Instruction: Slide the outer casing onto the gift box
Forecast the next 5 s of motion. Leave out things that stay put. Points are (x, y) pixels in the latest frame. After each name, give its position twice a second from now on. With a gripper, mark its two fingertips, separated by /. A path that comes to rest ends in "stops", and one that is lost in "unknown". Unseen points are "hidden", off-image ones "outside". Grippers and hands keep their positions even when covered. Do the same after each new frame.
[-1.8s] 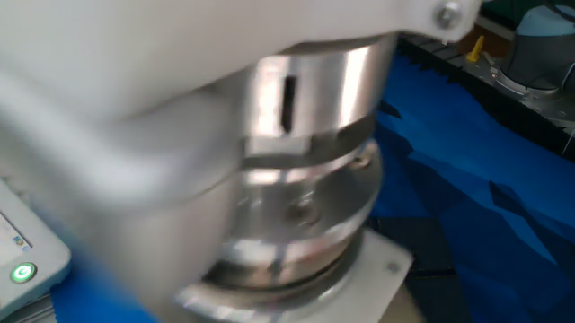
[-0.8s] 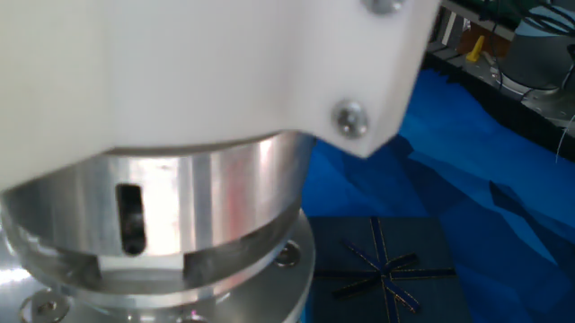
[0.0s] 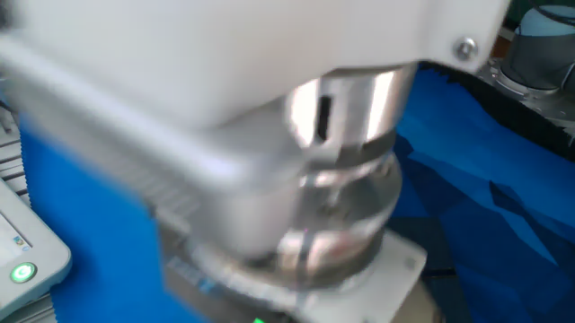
robot gripper with black fingers: outside outside outside outside outside (343, 304)/(354, 309) (382, 272)/(393, 277) (417, 229)/(427, 233) (425, 221)/(436, 224) (422, 227)/(433, 229) (420, 233)/(430, 236)

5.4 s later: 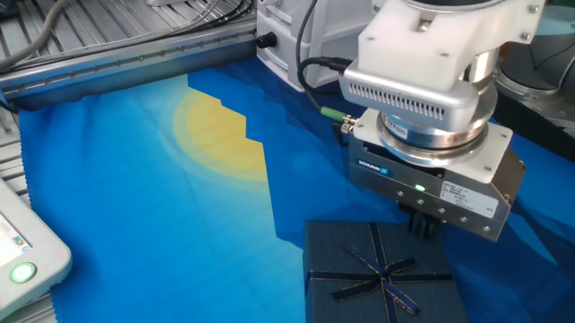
robot gripper with black fingers: (416, 236)/(427, 240) outside outside outside outside outside outside outside outside (376, 266)/(390, 271) (368, 219)/(381, 224)

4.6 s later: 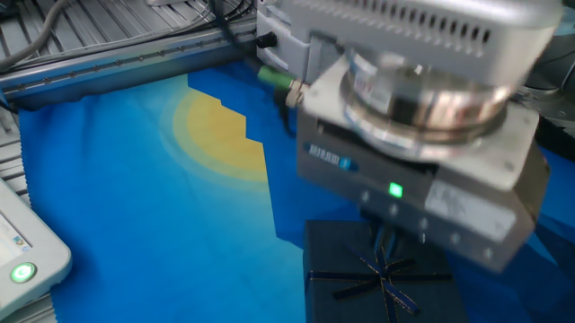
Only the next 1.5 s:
robot gripper with black fingers: (377, 254)/(391, 258) (366, 211)/(379, 215) (335, 172)/(347, 176) (301, 141)/(312, 145)

